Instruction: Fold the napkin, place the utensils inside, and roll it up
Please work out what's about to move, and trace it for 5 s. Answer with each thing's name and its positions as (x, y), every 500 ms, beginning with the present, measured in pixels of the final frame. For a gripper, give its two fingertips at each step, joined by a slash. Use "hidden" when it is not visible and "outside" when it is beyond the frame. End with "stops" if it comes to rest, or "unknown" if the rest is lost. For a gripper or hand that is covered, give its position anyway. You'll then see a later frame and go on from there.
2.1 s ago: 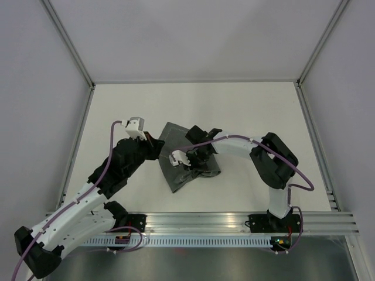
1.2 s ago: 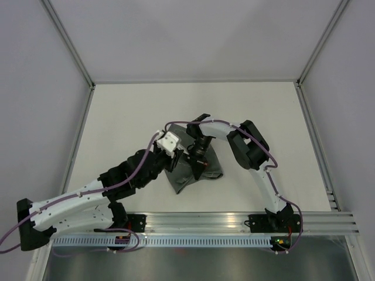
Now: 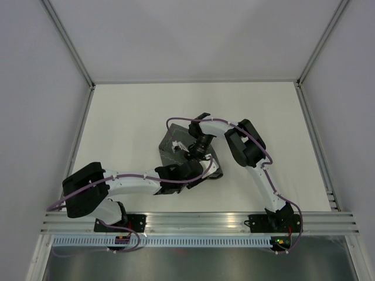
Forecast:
dark grey cloth napkin: (187, 157) (187, 157) (189, 156) (190, 156) (193, 155) stops
robot's left gripper: (192, 169)/(197, 177) (193, 175)/(196, 180) (195, 176)/(197, 179) (198, 175)/(199, 176) (202, 176)/(202, 176) (205, 177)/(206, 177) (206, 177)/(206, 177) (206, 177)/(206, 177) (205, 175)/(205, 175) (202, 175)/(203, 175) (188, 150)/(193, 153)
robot's right gripper: (196, 178)/(196, 178) (196, 178)/(196, 178) (197, 177)/(197, 177) (199, 154)/(200, 150) (227, 140)/(230, 134) (224, 173)/(223, 161) (217, 185)/(214, 172) (213, 179)/(210, 167) (208, 173)/(208, 172) (207, 175)/(207, 175) (207, 177)/(207, 177)

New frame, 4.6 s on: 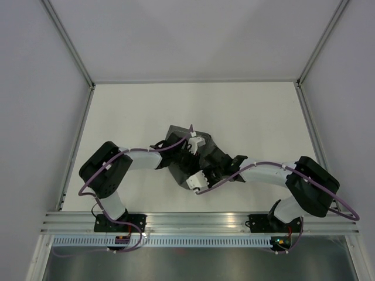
robot's left gripper: (199, 172)/(201, 174) (180, 143)/(187, 146) (165, 134)/(173, 137) (199, 147)/(207, 155) (201, 167)/(206, 176) (200, 166)/(206, 175) (203, 169)/(204, 171) (205, 169)/(205, 169) (205, 170)/(205, 171) (206, 173)/(207, 173) (204, 176)/(205, 176)
robot's right gripper: (206, 175)/(206, 175) (208, 177)/(208, 177) (206, 173)/(206, 173) (206, 172)/(206, 172) (205, 171)/(205, 171) (205, 171)/(205, 171) (205, 171)/(205, 171) (206, 169)/(205, 167) (212, 135)/(214, 129) (228, 148)/(230, 139) (216, 181)/(214, 171)

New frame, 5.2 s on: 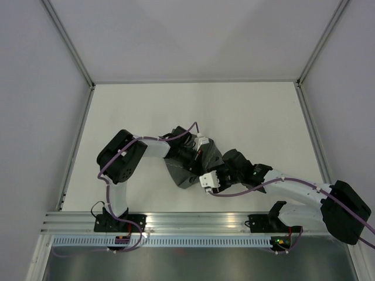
robot's left gripper: (204, 177)/(204, 177) (204, 178)/(204, 178) (204, 179)/(204, 179) (204, 180)/(204, 180) (202, 177)/(203, 177) (196, 168)/(198, 168) (181, 153)/(184, 155) (184, 157)/(190, 161) (178, 146)/(187, 153) (205, 167)/(209, 175) (202, 169)/(206, 177)
robot's right gripper: (213, 183)/(210, 173) (210, 179)/(207, 172) (211, 178)/(209, 170) (210, 178)/(208, 173) (210, 175)/(209, 171) (210, 174)/(209, 169) stops

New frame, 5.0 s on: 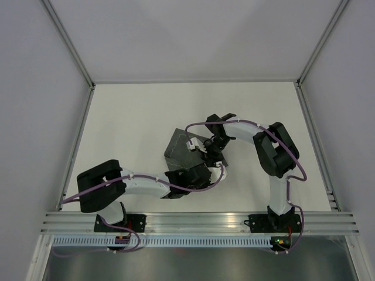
robot's left gripper: (202, 169)/(206, 177) (202, 169)/(205, 177) (204, 171)/(204, 172) (206, 170)/(206, 172) (207, 172)/(208, 173) (210, 174)/(210, 175) (208, 177)/(209, 177) (207, 178)/(208, 178) (207, 177)/(207, 178) (202, 171)/(204, 172) (187, 149)/(192, 151)
robot's right gripper: (209, 172)/(208, 169) (209, 172)/(208, 169) (209, 172)/(208, 169) (212, 163)/(212, 159) (226, 138)/(229, 130) (223, 169)/(223, 158) (216, 183)/(213, 172) (211, 177)/(210, 172) (209, 175)/(209, 175) (209, 171)/(209, 171) (210, 168)/(210, 168)

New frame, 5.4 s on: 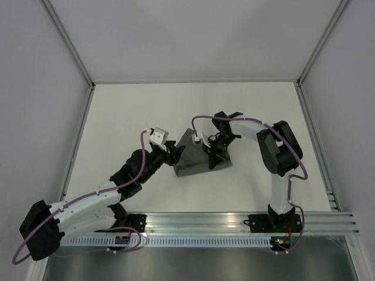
dark grey cloth napkin: (200, 155) (200, 155) (200, 155) (200, 155) (201, 155) (202, 155) (203, 158) stops
robot's left gripper: (176, 141)/(184, 145) (196, 155)/(203, 164) (207, 164)/(210, 174) (205, 164)/(208, 173) (207, 168)/(207, 169) (209, 167)/(209, 169) (210, 168)/(211, 169) (212, 172)/(213, 173) (212, 173)/(213, 174) (212, 174)/(213, 175) (204, 170)/(208, 172)
robot's right gripper: (210, 167)/(210, 167) (209, 167)/(209, 167) (209, 168)/(209, 168) (209, 169)/(209, 169) (210, 169)/(210, 168) (214, 149)/(216, 143) (230, 147)/(233, 138) (222, 177)/(222, 165) (217, 177)/(216, 166) (215, 175)/(214, 171) (211, 173)/(211, 171)

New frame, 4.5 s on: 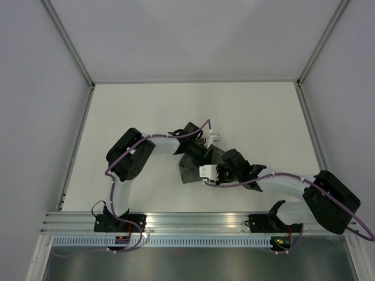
dark grey cloth napkin: (204, 161) (203, 160) (202, 159) (202, 159) (201, 161) (201, 162) (201, 162) (201, 162) (200, 164) (198, 167) (197, 167)
robot's left gripper: (212, 174)/(213, 175) (203, 169)/(207, 171) (182, 145)/(189, 148) (182, 145)/(190, 152) (204, 159)/(210, 170) (206, 162)/(210, 174) (206, 168)/(207, 171) (207, 169)/(207, 169) (206, 169)/(206, 169) (208, 172)/(208, 172) (207, 174)/(207, 174)
robot's right gripper: (215, 174)/(214, 171) (211, 173)/(211, 170) (212, 170)/(211, 168) (209, 167)/(209, 166) (209, 169)/(209, 168) (209, 170)/(209, 169) (209, 171)/(209, 170) (211, 164)/(211, 161) (223, 149)/(224, 142) (220, 176)/(217, 164) (215, 176)/(212, 167)

